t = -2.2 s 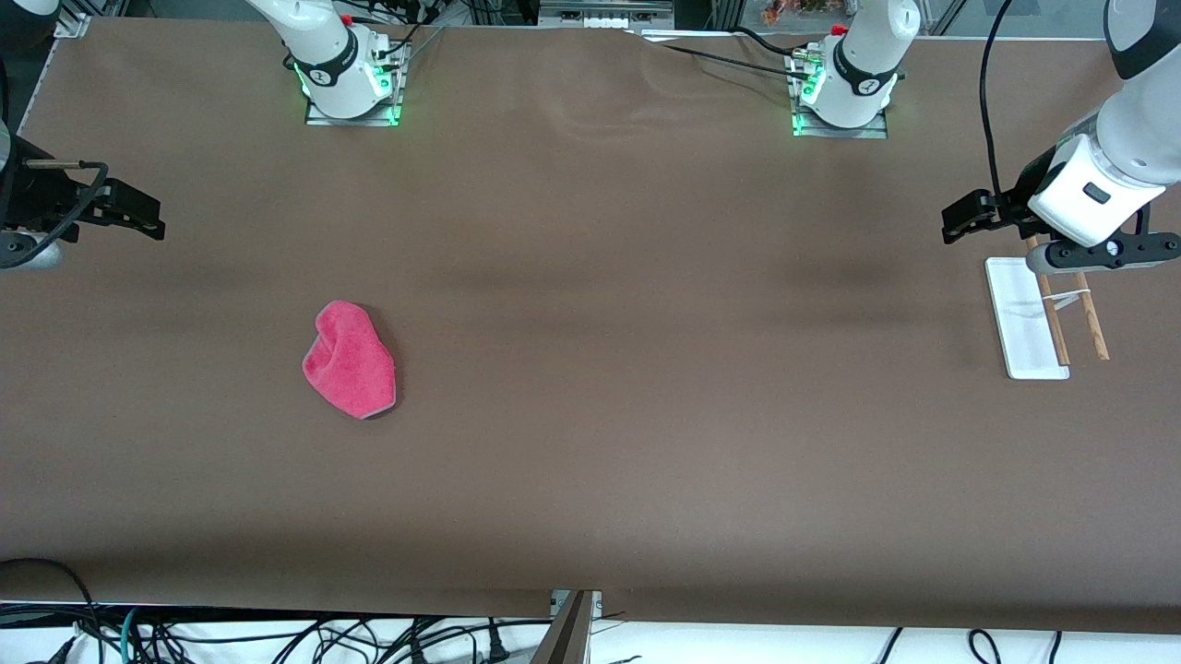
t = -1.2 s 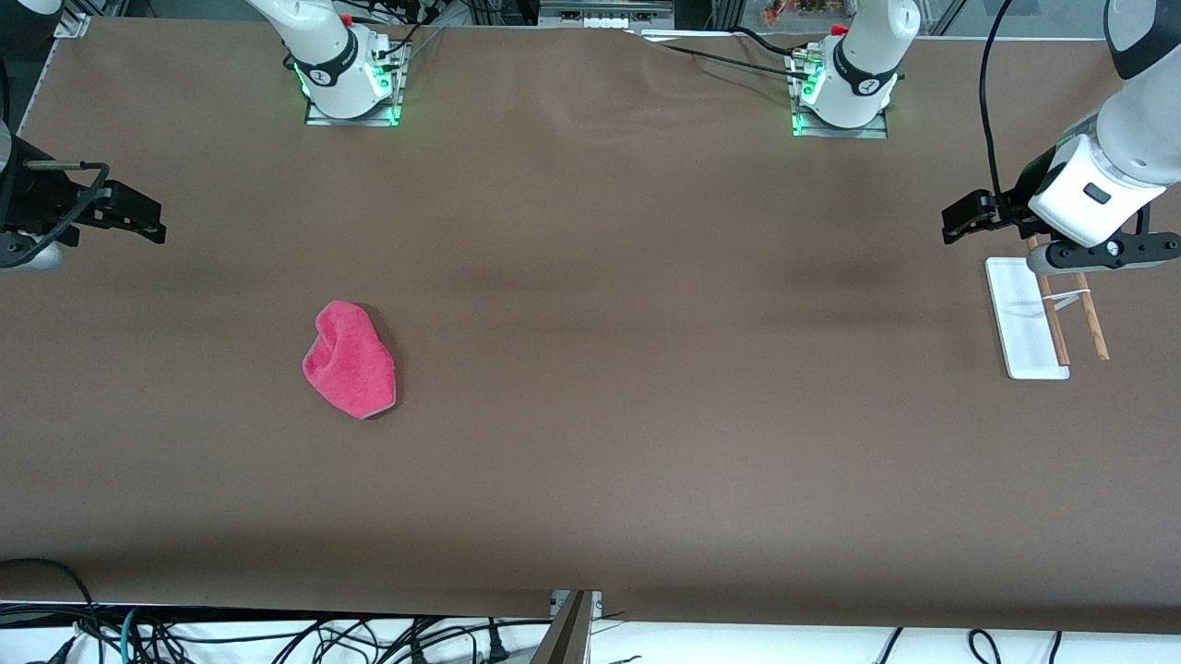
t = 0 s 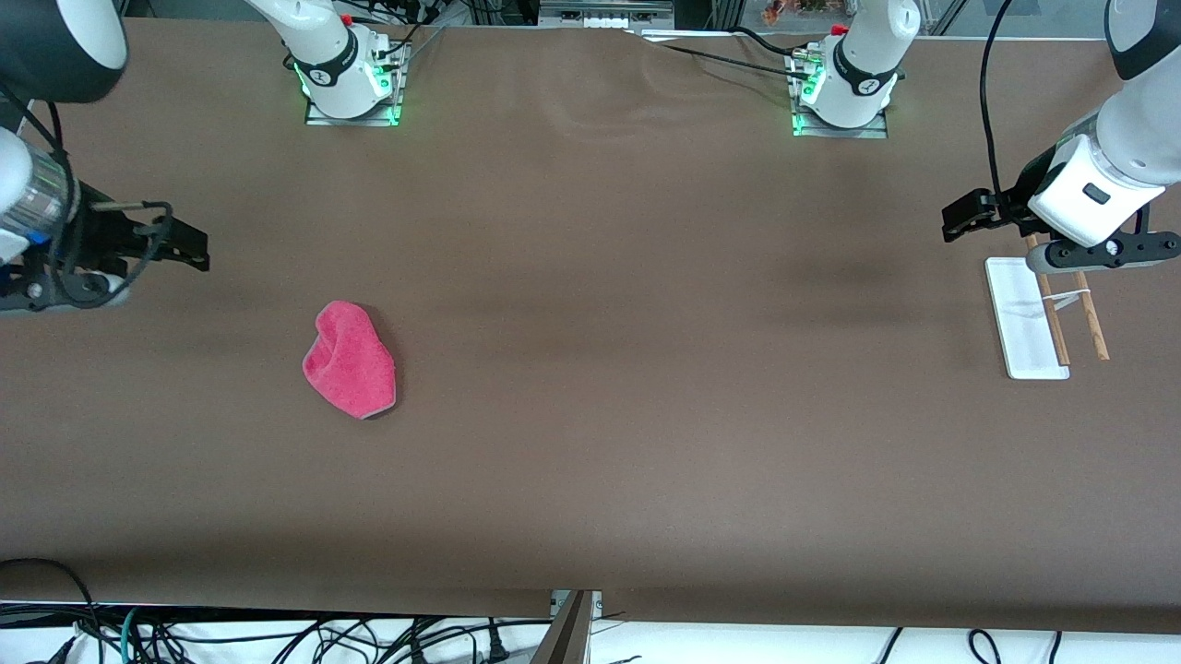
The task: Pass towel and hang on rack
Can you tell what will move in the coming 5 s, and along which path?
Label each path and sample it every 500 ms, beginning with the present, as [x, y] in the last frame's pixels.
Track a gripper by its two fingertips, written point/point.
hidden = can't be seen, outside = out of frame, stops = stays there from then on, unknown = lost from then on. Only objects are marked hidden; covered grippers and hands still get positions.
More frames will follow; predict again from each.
pink towel: [351, 361] [351, 361] [351, 361] [351, 361] [351, 362] [353, 364] [362, 371] [395, 391] [474, 369] [562, 354] [597, 328]
robot's left gripper: [946, 235]/[1017, 230] [947, 235]/[1017, 230] [947, 235]/[1017, 230] [947, 235]/[1017, 230] [947, 235]/[1017, 230] [947, 235]/[1017, 230] [947, 235]/[1017, 230] [947, 235]/[1017, 230] [952, 235]/[1022, 229] [929, 239]/[982, 232] [897, 264]/[943, 267]
robot's right gripper: [128, 271]/[203, 264] [214, 335]/[281, 323] [297, 387]/[354, 373] [335, 393]/[386, 380] [357, 402]/[404, 389] [382, 398]/[395, 394] [375, 399]/[376, 398] [355, 392]/[356, 392] [438, 369]/[439, 369] [531, 342]/[532, 342] [594, 313]/[594, 313]

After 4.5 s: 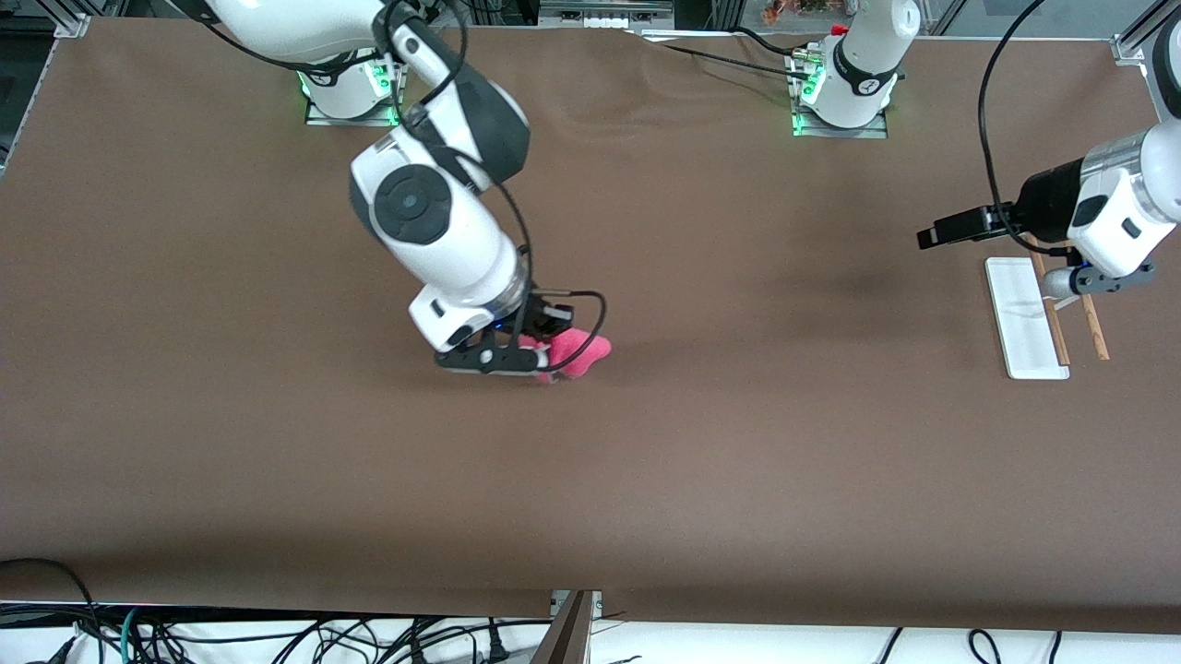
pink towel: [570, 352] [600, 325] [629, 296] stops
robot's left gripper: [922, 240]/[974, 233] [897, 264]/[943, 272] [870, 277]/[914, 320] [787, 280]/[824, 337] [707, 278]/[736, 334] [652, 278]/[676, 333] [659, 287]/[684, 341] [699, 277]/[720, 332] [672, 240]/[690, 296] [633, 245]/[653, 298] [637, 267]/[646, 291]
robot's right gripper: [540, 339]/[541, 340] [598, 310]/[599, 310] [623, 273]/[625, 273] [636, 268]/[637, 268] stops

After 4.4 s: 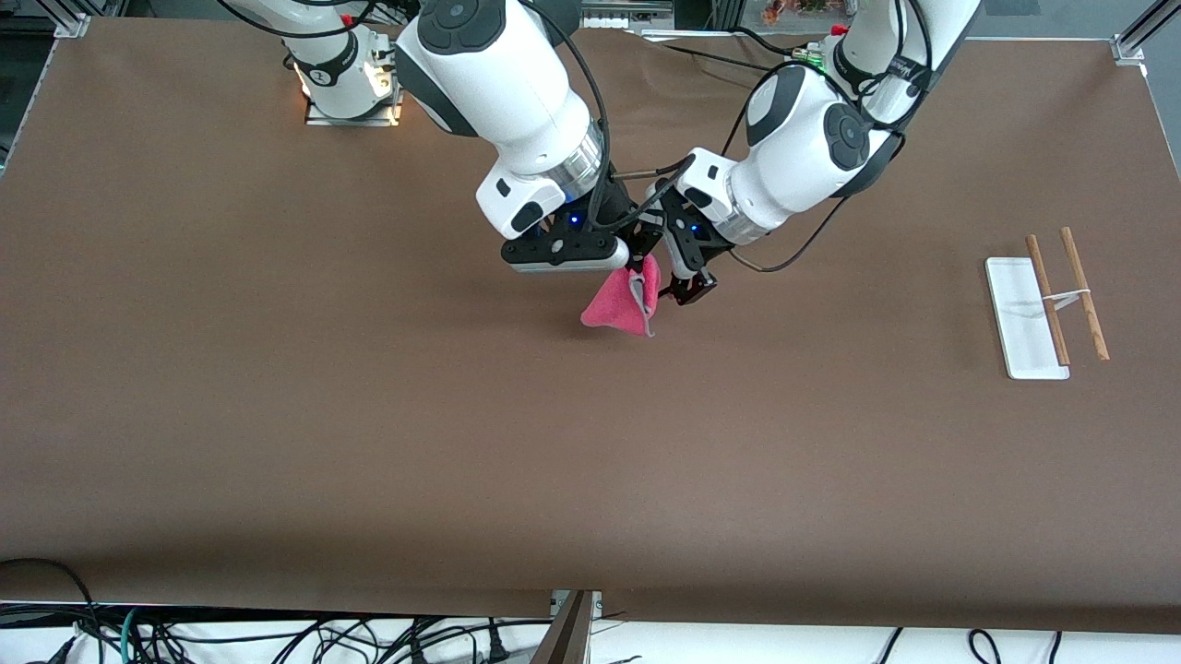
pink towel: [624, 297] [626, 296] [629, 295] [699, 309] [783, 325] [890, 316] [1008, 295] [1056, 286] [1067, 286] stops
robot's left gripper: [636, 242]/[656, 295] [635, 262]/[648, 294] [647, 285]/[648, 286] [670, 301]/[671, 302] [757, 315]/[757, 316] [923, 306]/[924, 308] [1030, 282]/[1031, 283] [1079, 268]/[1080, 270] [1099, 273]/[1100, 274] [1114, 281]/[1114, 282] [1116, 278]/[1118, 281]
robot's right gripper: [636, 269]/[637, 269] [636, 269]/[637, 269] [636, 269]/[637, 269] [618, 273]/[648, 271] [546, 301]/[613, 296] [384, 356]/[452, 343] [159, 348]/[231, 338] [109, 284]/[185, 282] [42, 242]/[124, 248] [56, 236]/[138, 237] [60, 241]/[141, 241]

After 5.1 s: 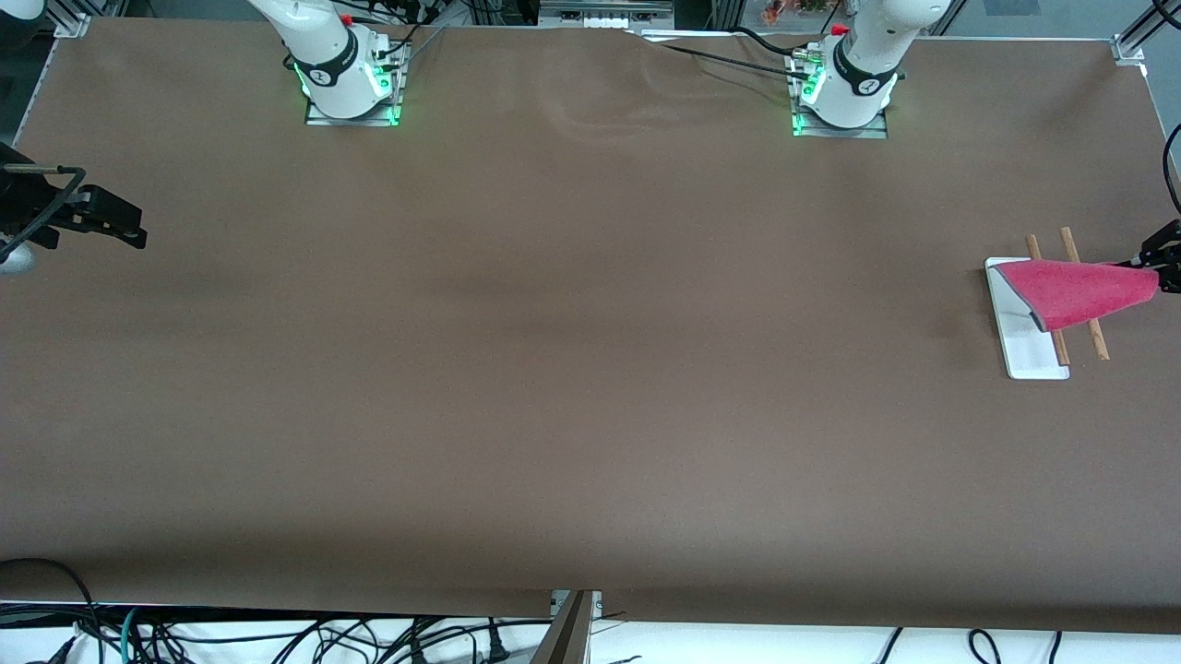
robot's left gripper: [1118, 275]/[1123, 284] [1121, 261]/[1142, 299] [1152, 260]/[1179, 300] [1172, 261]/outside outside [1160, 233]/outside [1062, 221]/[1125, 216] [1004, 222]/[1072, 208] [990, 227]/[1058, 215] [960, 225]/[1031, 218] [968, 223]/[1038, 216]

